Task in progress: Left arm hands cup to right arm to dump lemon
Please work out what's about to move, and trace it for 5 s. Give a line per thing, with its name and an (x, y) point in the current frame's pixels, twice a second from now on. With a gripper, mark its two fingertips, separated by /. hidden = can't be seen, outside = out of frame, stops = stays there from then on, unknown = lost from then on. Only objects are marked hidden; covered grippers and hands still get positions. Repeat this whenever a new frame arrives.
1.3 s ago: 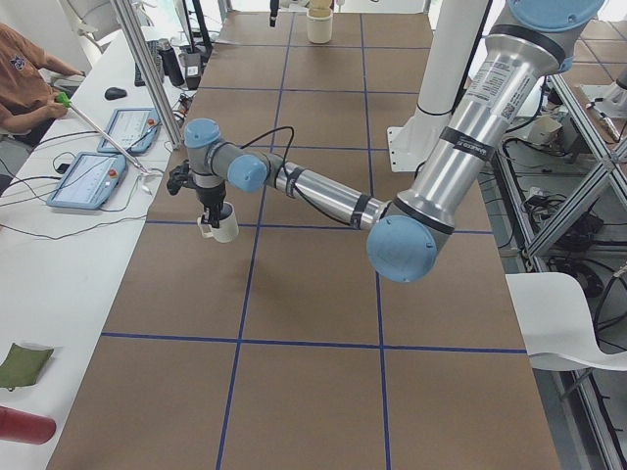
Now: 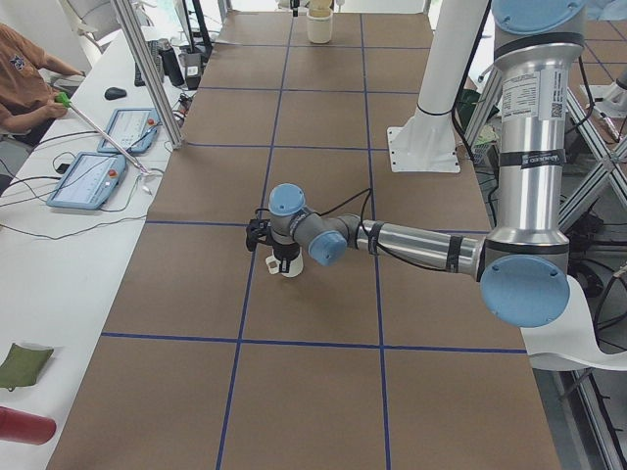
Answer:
white mug: (288, 261) (296, 264) (302, 265) (302, 265) (302, 265) hidden hidden hidden hidden hidden hidden
robot's left gripper: (287, 266)/(287, 265) (297, 272)/(298, 261) (292, 277)/(298, 252) (262, 291)/(276, 265) (255, 334)/(268, 301) (242, 359)/(257, 326) (245, 342)/(258, 310) (251, 343)/(263, 311) (258, 345)/(269, 311) stops
robot's right gripper: (294, 14)/(292, 8) (301, 15)/(299, 8) (308, 12)/(305, 5) (311, 5)/outside (313, 5)/outside (316, 6)/outside (319, 9)/(316, 2) (319, 10)/(316, 3) (318, 10)/(315, 3) (317, 4)/outside (317, 3)/outside

